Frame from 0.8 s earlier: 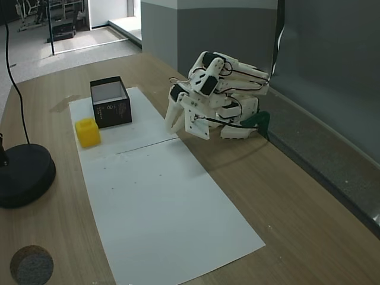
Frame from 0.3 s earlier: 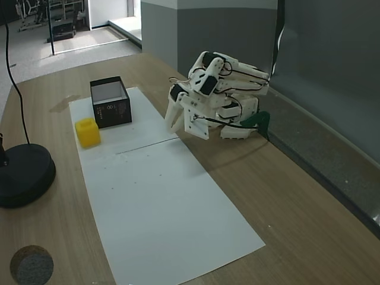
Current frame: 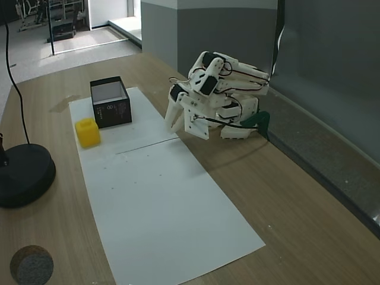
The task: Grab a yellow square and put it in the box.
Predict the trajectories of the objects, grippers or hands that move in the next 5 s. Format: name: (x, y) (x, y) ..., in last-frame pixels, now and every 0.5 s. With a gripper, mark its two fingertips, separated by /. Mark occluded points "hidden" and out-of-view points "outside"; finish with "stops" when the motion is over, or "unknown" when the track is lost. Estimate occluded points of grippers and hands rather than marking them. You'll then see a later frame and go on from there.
yellow block: (87, 132) (87, 132) (87, 132) (87, 132) (87, 132) (87, 132) (82, 119) (83, 80) (102, 50) (108, 83) (110, 94)
gripper: (170, 133)/(170, 133) (145, 114)/(142, 110) (133, 73)/(122, 49) (114, 101)/(88, 98) (104, 122)/(76, 123) (102, 129)/(74, 131) (99, 132)/(86, 132) (77, 66)/(65, 60) (109, 58)/(100, 53) (113, 86)/(104, 83) (108, 86)/(99, 82)

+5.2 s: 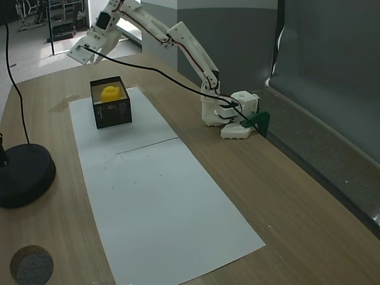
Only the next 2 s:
gripper: (92, 63)/(91, 62) (130, 25)/(129, 25) (163, 53)/(163, 52) (160, 80)/(160, 80) (158, 129)/(158, 129)

